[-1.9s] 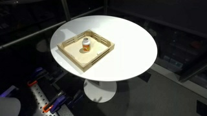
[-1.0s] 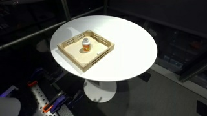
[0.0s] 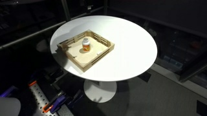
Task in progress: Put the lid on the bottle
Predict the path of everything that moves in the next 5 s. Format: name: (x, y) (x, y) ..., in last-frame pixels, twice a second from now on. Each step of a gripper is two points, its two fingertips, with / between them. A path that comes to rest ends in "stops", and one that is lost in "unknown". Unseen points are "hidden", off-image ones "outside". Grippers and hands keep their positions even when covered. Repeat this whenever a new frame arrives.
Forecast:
gripper: (88, 14)/(83, 6) (97, 29)/(92, 20) (99, 39)/(95, 31) (98, 45)/(94, 37) (97, 45)/(93, 37) (98, 47)/(94, 39) (98, 52)/(95, 44) (99, 56)/(95, 48) (99, 55)/(96, 47) (97, 53)/(95, 45) (96, 53)/(97, 45)

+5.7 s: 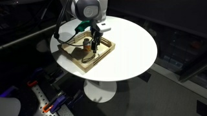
white bottle lid: (100, 53) (100, 53) (100, 53) (100, 53) (100, 53) (101, 52) (102, 48) (101, 42) (94, 37) (88, 37) (87, 38)
gripper: (95, 53)/(98, 46) (95, 54)/(99, 47) (97, 56)/(101, 48) (97, 57)/(102, 49) (98, 58)/(103, 51) (100, 56)/(102, 53) (101, 52)/(103, 49) (99, 45)/(101, 41) (92, 40)/(93, 36) (86, 40)/(87, 36) (85, 41)/(86, 38)

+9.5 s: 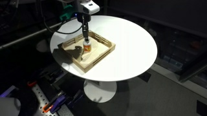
gripper: (87, 41)/(87, 38) (87, 42)/(87, 38) (87, 42)/(87, 38) (87, 41)/(87, 38) (88, 41)/(88, 38) (87, 42)/(87, 36) (88, 42)/(88, 35) (90, 44)/(91, 36) (88, 48)/(88, 40) stops

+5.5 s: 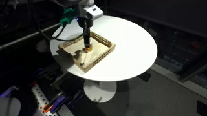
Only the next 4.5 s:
gripper: (88, 48)/(88, 39) (88, 48)/(88, 40) (88, 49)/(88, 40) (89, 47)/(88, 39) (88, 45)/(86, 36) (83, 41)/(78, 32) (81, 27)/(74, 18) (79, 14)/(72, 6) stops

